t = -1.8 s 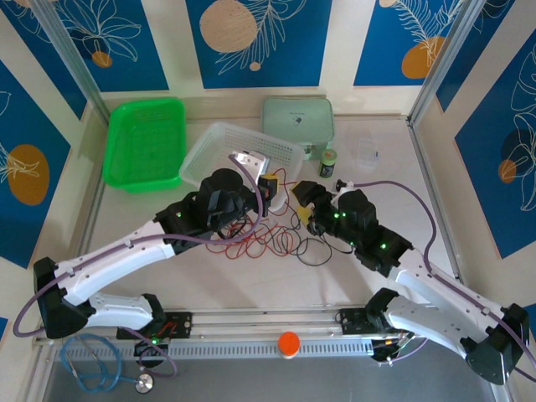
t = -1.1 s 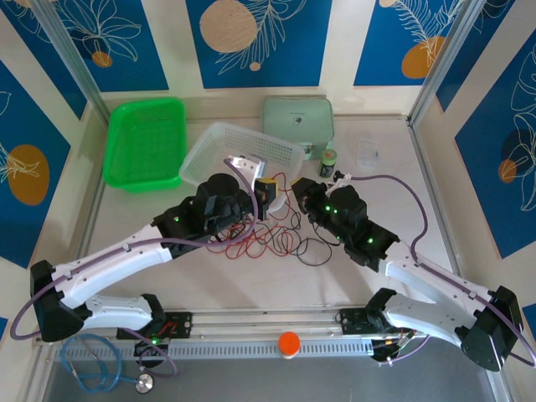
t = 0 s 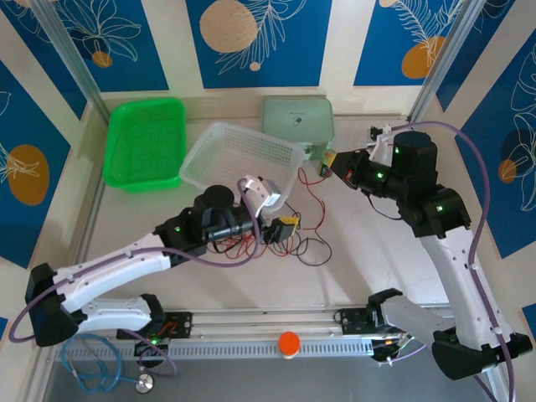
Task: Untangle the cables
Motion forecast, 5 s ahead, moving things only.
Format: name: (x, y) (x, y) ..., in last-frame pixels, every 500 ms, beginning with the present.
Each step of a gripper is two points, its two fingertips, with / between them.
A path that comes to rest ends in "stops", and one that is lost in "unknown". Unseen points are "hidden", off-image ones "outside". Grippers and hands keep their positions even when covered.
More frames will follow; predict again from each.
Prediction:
red cable: (315, 190) (310, 196) (305, 197) (298, 192) (286, 185) (271, 177) (257, 170) (217, 131) (159, 138) (157, 153) (159, 158)
robot's left gripper: (279, 194)/(296, 218) (290, 175)/(309, 202) (293, 171)/(308, 191) (300, 182)/(300, 182) (263, 181)/(263, 181) (256, 199)/(256, 199) (242, 177)/(242, 177) (186, 123)/(186, 123) (139, 118)/(139, 118) (146, 144)/(147, 144) (141, 145)/(165, 134)
robot's right gripper: (330, 161)/(330, 161) (324, 168)/(324, 169) (323, 169)/(323, 169) (328, 167)/(328, 167) (351, 176)/(351, 176) (344, 181)/(344, 182) (342, 173)/(353, 191) (338, 189)/(348, 203) (329, 204)/(339, 218) (326, 213)/(336, 227) (320, 220)/(334, 233)

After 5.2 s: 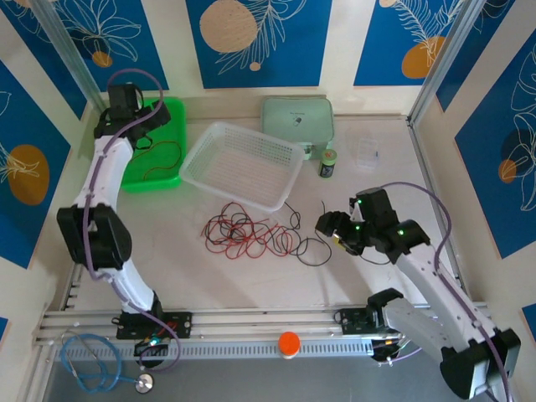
black cable: (313, 240) (313, 240) (312, 241) (312, 240) (312, 239) (312, 237) (315, 231) (328, 214) (329, 214) (330, 214) (312, 224)
robot's left gripper: (135, 125)/(161, 113) (174, 147)/(204, 142) (191, 168)/(221, 168) (200, 173)/(229, 174) (210, 180)/(239, 184) (223, 189)/(251, 196) (236, 195)/(261, 207) (302, 220)/(313, 249) (318, 215)/(325, 250) (317, 224)/(317, 226) (308, 221)/(308, 222)
robot's right gripper: (319, 227)/(335, 239) (326, 242)/(344, 251) (324, 243)/(336, 248) (321, 248)/(336, 254) (329, 247)/(334, 249) (326, 244)/(335, 247) (333, 240)/(333, 240) (343, 221)/(344, 221) (340, 220)/(340, 220) (342, 217)/(342, 217) (328, 204)/(341, 219)

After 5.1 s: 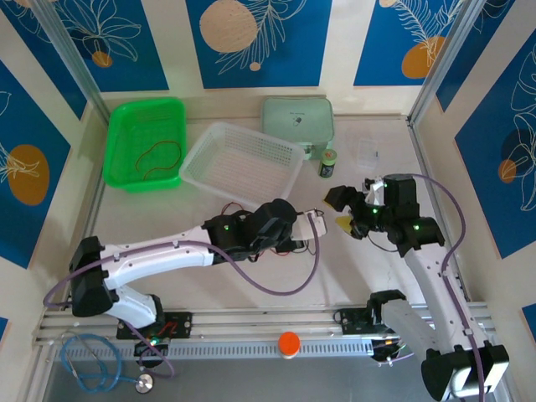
black cable: (308, 226) (305, 225) (297, 222) (296, 211) (294, 199) (296, 198) (292, 197) (294, 196) (300, 194) (305, 193) (295, 184)
robot's left gripper: (306, 221)/(306, 222) (299, 223)/(299, 224) (297, 217)/(297, 217) (289, 201)/(289, 202) (287, 190)/(287, 191) (285, 183)/(285, 183) (288, 184)/(288, 185) (289, 186)/(290, 186) (286, 185)/(287, 185) (249, 209)/(250, 209) (241, 200)/(242, 200)
robot's right gripper: (324, 200)/(337, 218) (311, 193)/(316, 220) (287, 199)/(293, 223) (299, 197)/(305, 221) (322, 202)/(328, 228) (322, 215)/(324, 243) (316, 210)/(314, 239) (300, 187)/(299, 213) (295, 201)/(295, 201) (344, 168)/(344, 169) (331, 164)/(333, 168)

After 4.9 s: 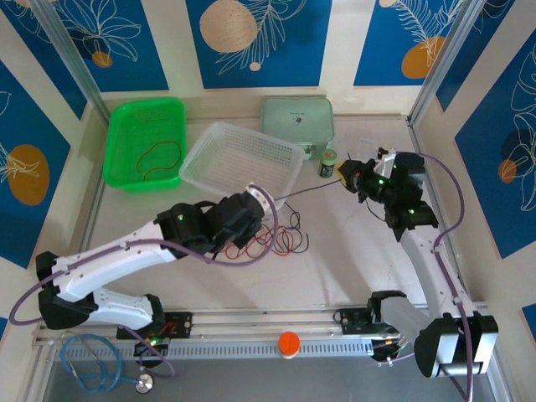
black cable: (305, 190) (255, 157) (251, 169) (255, 179) stops
black cable: (283, 228) (283, 228) (283, 228) (283, 228) (284, 226) (290, 217) (296, 206) (303, 192) (302, 189) (291, 184) (278, 185)
robot's left gripper: (247, 212)/(247, 212) (239, 151)/(240, 151) (238, 154)/(238, 154) (236, 159)/(257, 165) (235, 142)/(262, 152) (221, 168)/(250, 179) (231, 179)/(259, 193) (265, 193)/(285, 213) (287, 197)/(293, 204) (253, 175)/(253, 176) (243, 134)/(244, 135)
robot's right gripper: (337, 166)/(337, 167) (314, 162)/(322, 180) (326, 206)/(336, 222) (309, 234)/(320, 242) (289, 220)/(302, 222) (290, 222)/(291, 222) (316, 190)/(316, 190) (319, 174)/(319, 174) (319, 175)/(319, 175) (322, 185)/(322, 185) (303, 213)/(303, 213)

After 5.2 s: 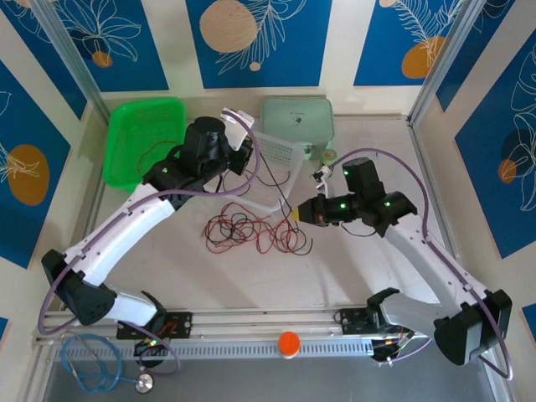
black cable: (274, 187) (267, 178) (266, 168) (264, 165) (260, 167) (253, 173) stops
robot's left gripper: (246, 137)/(246, 137) (251, 138)/(252, 138) (243, 124)/(243, 124) (241, 122)/(241, 122) (245, 138)/(245, 138) (225, 151)/(238, 153) (216, 138)/(239, 141) (207, 190)/(230, 192) (213, 210)/(235, 213) stops
robot's right gripper: (294, 216)/(294, 216) (277, 200)/(277, 200) (272, 183)/(273, 183) (268, 170)/(279, 172) (316, 193)/(332, 195) (332, 221)/(349, 226) (314, 253)/(329, 258) (282, 239)/(294, 240) (268, 224)/(278, 227) (269, 226)/(279, 230) (275, 222)/(284, 227)

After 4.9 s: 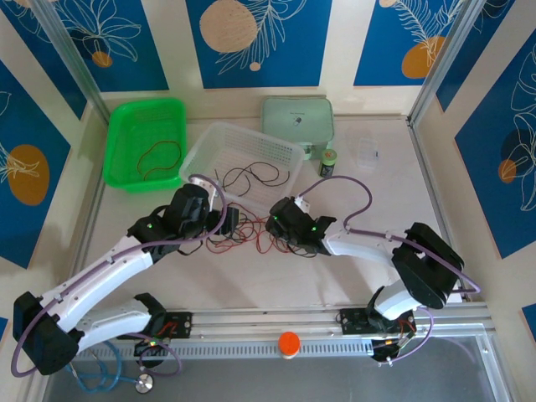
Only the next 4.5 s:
red cable: (282, 239) (284, 235) (295, 221) (303, 208) (294, 214) (292, 214) (291, 208) (292, 204) (283, 211) (255, 214)
robot's left gripper: (212, 208)/(235, 212) (210, 208)/(233, 213) (213, 210)/(236, 215) (244, 206)/(259, 215) (279, 207)/(289, 216) (288, 212)/(294, 217) (282, 208)/(282, 208) (245, 208)/(245, 208) (246, 210)/(246, 210) (257, 197)/(257, 197)
robot's right gripper: (274, 222)/(284, 227) (278, 222)/(278, 222) (287, 207)/(288, 207) (301, 203)/(301, 203) (296, 215)/(296, 215) (295, 213)/(295, 213) (302, 209)/(302, 209) (338, 203)/(338, 203) (341, 207)/(342, 207) (335, 197)/(343, 208)

